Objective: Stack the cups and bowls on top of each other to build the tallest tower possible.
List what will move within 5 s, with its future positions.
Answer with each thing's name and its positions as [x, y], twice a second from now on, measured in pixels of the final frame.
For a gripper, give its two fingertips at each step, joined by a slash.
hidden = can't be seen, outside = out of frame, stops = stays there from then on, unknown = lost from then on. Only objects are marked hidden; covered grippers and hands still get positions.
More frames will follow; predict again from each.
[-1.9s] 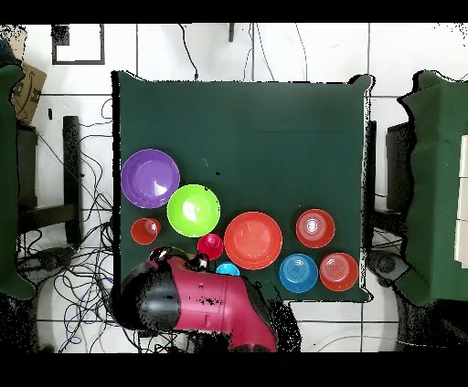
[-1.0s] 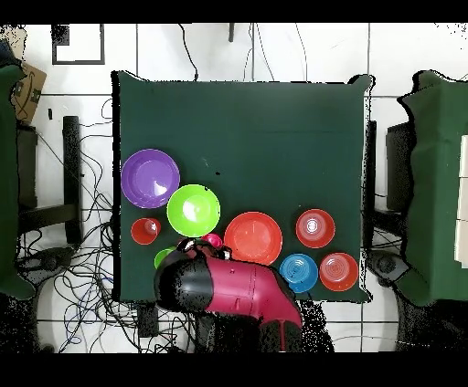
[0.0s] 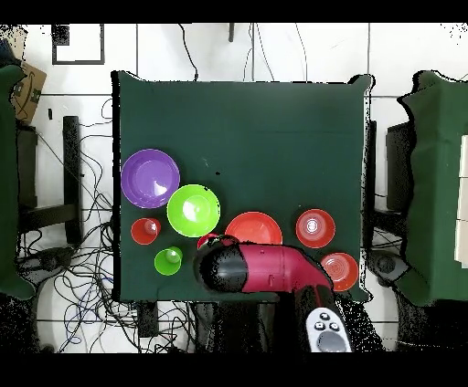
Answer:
gripper: [229, 241]/[244, 243] [239, 235]/[253, 235] [241, 226]/[255, 225] [240, 219]/[253, 217] [236, 218]/[249, 215] [234, 213]/[248, 211] [232, 210]/[246, 206] [234, 207]/[247, 204] [252, 200]/[267, 197] [267, 198]/[282, 196] [273, 200]/[288, 197]

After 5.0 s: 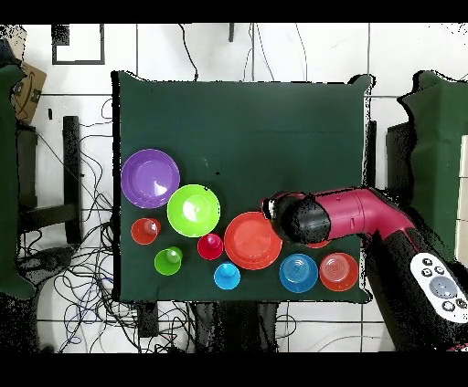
gripper: [273, 200]/[288, 197] [269, 193]/[284, 190] [250, 194]/[265, 189] [223, 200]/[237, 193] [217, 201]/[231, 194] [222, 200]/[236, 193] [216, 197]/[229, 190] [203, 200]/[216, 193] [208, 203]/[220, 197] [214, 203]/[227, 197] [218, 206]/[231, 200]

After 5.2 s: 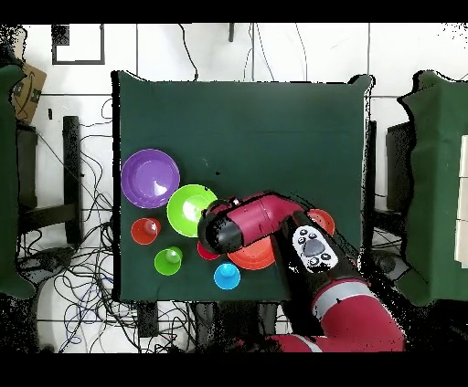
lime green bowl: [193, 211] [193, 211] [193, 211] [194, 212] [201, 223] [201, 223] [199, 224] [194, 225] [187, 225] [178, 220] [178, 219]
gripper: [217, 206]/[230, 200] [215, 205]/[227, 199] [216, 205]/[228, 199] [214, 213]/[226, 207] [211, 218]/[223, 212] [211, 218]/[223, 212] [210, 216]/[220, 212] [210, 217]/[219, 212] [206, 214]/[212, 211] [201, 211]/[203, 210] [192, 217]/[203, 210]

